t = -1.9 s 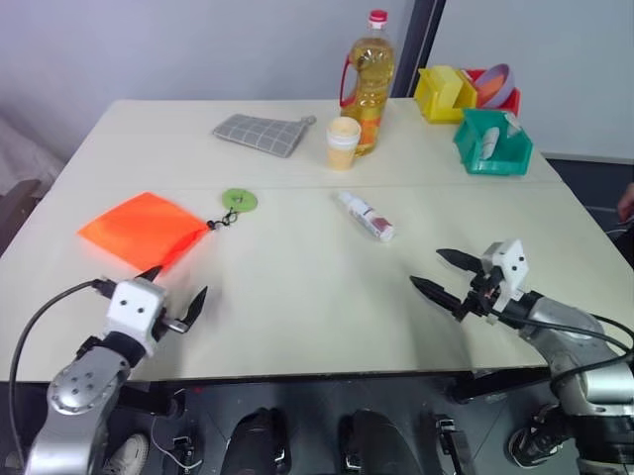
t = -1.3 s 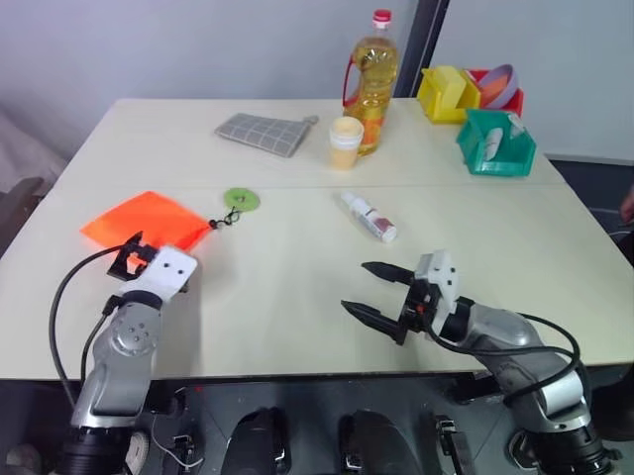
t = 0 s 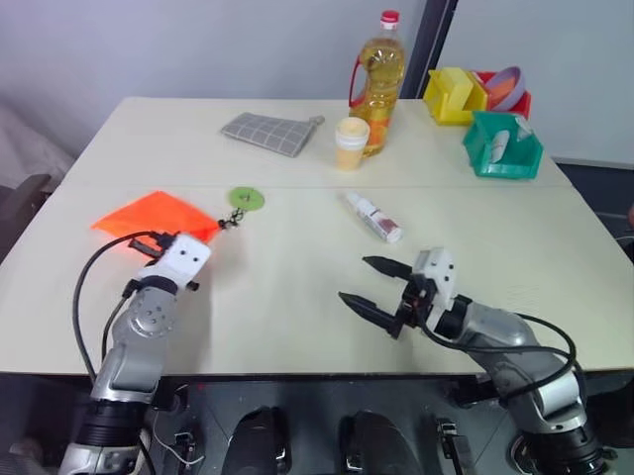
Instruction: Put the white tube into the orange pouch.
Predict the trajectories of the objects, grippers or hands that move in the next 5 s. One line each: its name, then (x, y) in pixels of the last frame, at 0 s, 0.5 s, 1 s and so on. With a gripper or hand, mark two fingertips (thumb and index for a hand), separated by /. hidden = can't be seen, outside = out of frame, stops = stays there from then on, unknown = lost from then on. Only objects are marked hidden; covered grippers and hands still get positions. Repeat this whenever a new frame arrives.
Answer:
orange drawstring pouch: (157, 228) (187, 230) (213, 237) (239, 244) (239, 244) (239, 244) (240, 244) (246, 247) (246, 248) (250, 252) (252, 252)
white tube: (375, 218) (375, 217) (375, 217) (374, 217) (354, 231) (328, 251) (303, 265) (285, 257) (271, 258) (271, 259) hidden
green ring pull tag: (247, 198) (251, 202) (257, 207) (263, 212) (263, 212) (263, 212) (264, 213) (268, 217) (270, 218) (269, 220) (274, 222)
left gripper: (164, 239)/(174, 247) (202, 241)/(210, 247) (221, 247)/(228, 252) (241, 252)/(246, 257) (245, 253)/(250, 259) (250, 254)/(255, 260) (260, 259)/(265, 264) (283, 273)/(290, 278) (282, 275)/(289, 282) (277, 279)/(290, 291) (269, 274)/(287, 295)
right gripper: (338, 292)/(362, 258) (353, 267)/(375, 241) (366, 249)/(385, 231) (379, 232)/(394, 222) (362, 248)/(376, 236) (339, 269)/(352, 256) (315, 283)/(328, 269) (294, 274)/(307, 258) (290, 278)/(306, 255) (315, 287)/(337, 259) (313, 278)/(328, 260)

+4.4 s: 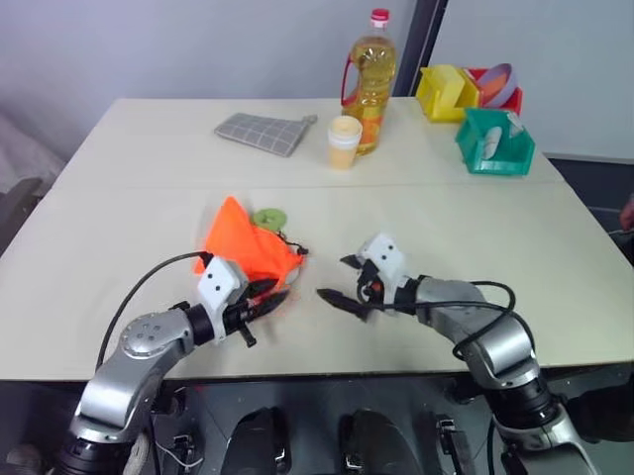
orange drawstring pouch: (250, 251) (252, 252) (253, 253) (277, 259) (286, 261) stops
white tube: (271, 259) hidden hidden hidden hidden hidden hidden hidden (296, 276) stops
green ring pull tag: (268, 220) (273, 222) (278, 223) (308, 234) (324, 240) (322, 240) (335, 230) (350, 217) (352, 211) (319, 201) (312, 200)
left gripper: (278, 280)/(290, 290) (270, 275)/(288, 294) (262, 270)/(286, 298) (261, 261)/(287, 294) (265, 256)/(291, 288) (266, 253)/(292, 285) (272, 246)/(296, 276) (280, 238)/(301, 266) (293, 237)/(310, 263) (301, 242)/(316, 277) (304, 238)/(328, 275)
right gripper: (316, 289)/(339, 259) (313, 280)/(330, 260) (311, 271)/(321, 260) (330, 277)/(337, 271) (325, 296)/(353, 272) (333, 238)/(363, 218) (340, 227)/(360, 213) (359, 213)/(370, 206) (363, 205)/(368, 202) (332, 194)/(338, 192) (324, 193)/(330, 191)
human hand: (621, 220)/(625, 230) (620, 218)/(624, 228) (620, 216)/(624, 226) (617, 213)/(621, 223) (614, 211)/(618, 221) (613, 210)/(617, 220) (613, 209)/(617, 219) (610, 209)/(615, 219) (605, 208)/(610, 218) (600, 204)/(603, 213) (596, 207)/(599, 217)

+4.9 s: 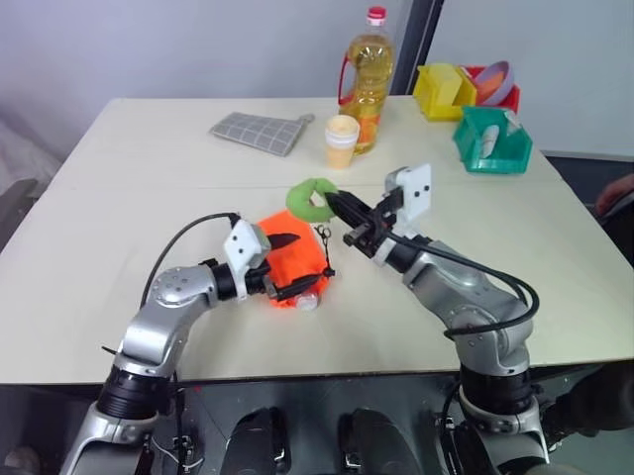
orange drawstring pouch: (285, 257) (281, 257) (280, 257) (279, 256) (278, 256) (278, 256) (277, 256) (271, 257) (263, 258) stops
white tube: (294, 276) (293, 277) hidden hidden hidden hidden hidden (278, 280) (272, 281) stops
green ring pull tag: (312, 200) (311, 201) (309, 203) (308, 206) (306, 209) (304, 211) (307, 208) (341, 202) (355, 202) (357, 205) (354, 208)
left gripper: (301, 237)/(322, 275) (316, 243)/(351, 277) (318, 252)/(361, 280) (317, 261)/(366, 284) (321, 265)/(359, 279) (332, 264)/(347, 270) (323, 263)/(332, 267) (299, 274)/(308, 283) (284, 283)/(291, 293) (276, 286)/(283, 297) (274, 286)/(281, 298)
right gripper: (324, 193)/(330, 191) (323, 194)/(329, 192) (321, 196)/(327, 194) (319, 198)/(324, 196) (316, 202)/(322, 199) (315, 203)/(321, 200) (317, 200)/(323, 198) (352, 197)/(358, 194) (365, 198)/(371, 195) (366, 202)/(372, 200) (364, 206)/(371, 202)

